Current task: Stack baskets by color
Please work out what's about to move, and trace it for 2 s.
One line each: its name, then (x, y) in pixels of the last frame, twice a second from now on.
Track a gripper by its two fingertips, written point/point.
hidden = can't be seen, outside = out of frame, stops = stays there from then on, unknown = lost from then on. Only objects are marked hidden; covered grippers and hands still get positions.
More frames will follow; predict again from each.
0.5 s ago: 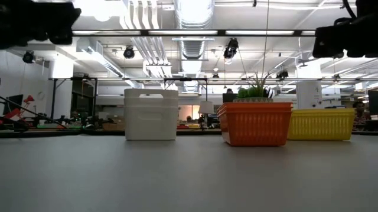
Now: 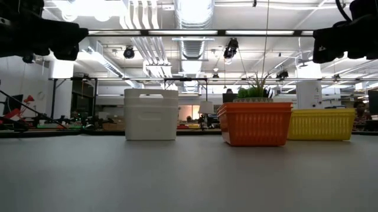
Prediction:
robot's left gripper: (88, 38)/(80, 35) (89, 49)/(81, 47) (89, 56)/(81, 54) (89, 60)/(81, 58) (89, 60)/(81, 59)

